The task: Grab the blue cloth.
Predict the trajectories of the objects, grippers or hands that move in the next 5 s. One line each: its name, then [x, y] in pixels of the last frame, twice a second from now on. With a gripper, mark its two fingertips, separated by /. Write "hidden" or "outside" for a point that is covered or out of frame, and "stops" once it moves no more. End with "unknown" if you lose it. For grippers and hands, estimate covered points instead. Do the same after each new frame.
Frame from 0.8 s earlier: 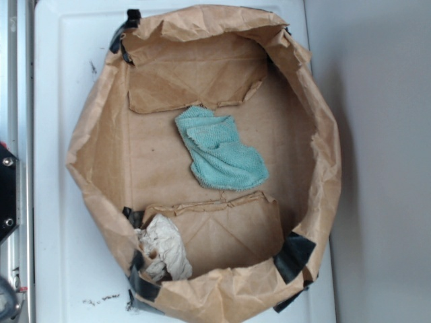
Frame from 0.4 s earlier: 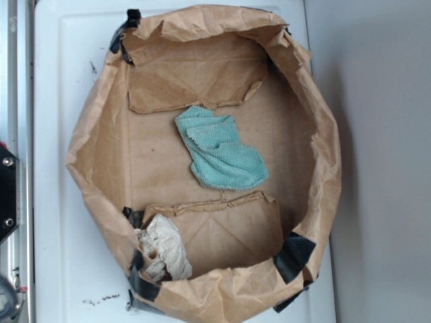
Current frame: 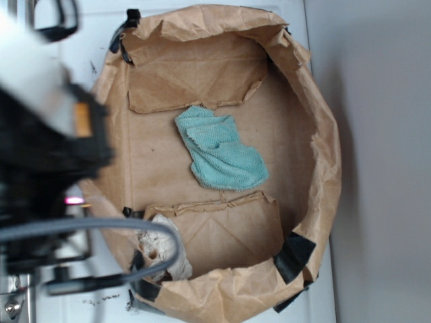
blue cloth: [220, 151] [220, 151] hidden hidden [220, 153] [213, 152] stops
black robot gripper: [64, 91]/[81, 236] [137, 98]/[126, 237] [208, 104]/[192, 223] [235, 116]/[219, 207] [234, 137]/[220, 190] [220, 140]/[203, 186] [174, 116]/[150, 179] [133, 86]/[112, 160] [152, 90]/[130, 174] [204, 113]/[181, 198] [222, 123]/[204, 188]

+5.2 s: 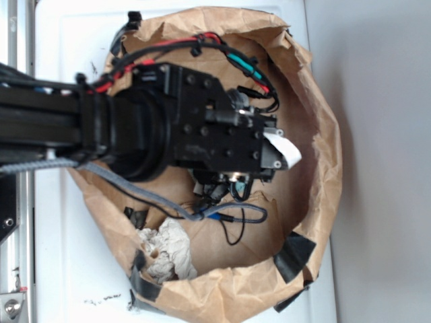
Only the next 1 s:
blue cloth: [212, 152] hidden [203, 118]
black robot gripper: [226, 127]/[210, 183] [226, 135]/[219, 159] [207, 104]/[201, 121]

